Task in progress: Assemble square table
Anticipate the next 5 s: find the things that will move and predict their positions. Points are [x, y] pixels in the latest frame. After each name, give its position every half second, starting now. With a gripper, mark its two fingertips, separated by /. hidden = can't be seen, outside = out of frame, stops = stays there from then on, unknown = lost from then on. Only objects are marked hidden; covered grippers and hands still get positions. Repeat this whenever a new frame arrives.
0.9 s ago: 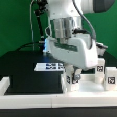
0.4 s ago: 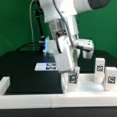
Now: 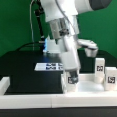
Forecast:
gripper: [74, 75]/[77, 80] [69, 75]/[84, 78] [63, 79]/[83, 79] [67, 79]/[75, 80] [71, 77]/[71, 80] [70, 76]/[69, 80] [68, 77]/[77, 82] [63, 80]/[85, 81] [66, 81]/[80, 81] [68, 80]/[74, 82] [73, 78]/[73, 82]

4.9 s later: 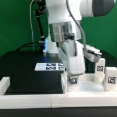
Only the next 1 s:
gripper: [71, 79]/[73, 82] [73, 79]/[70, 83] [74, 76]/[69, 85]

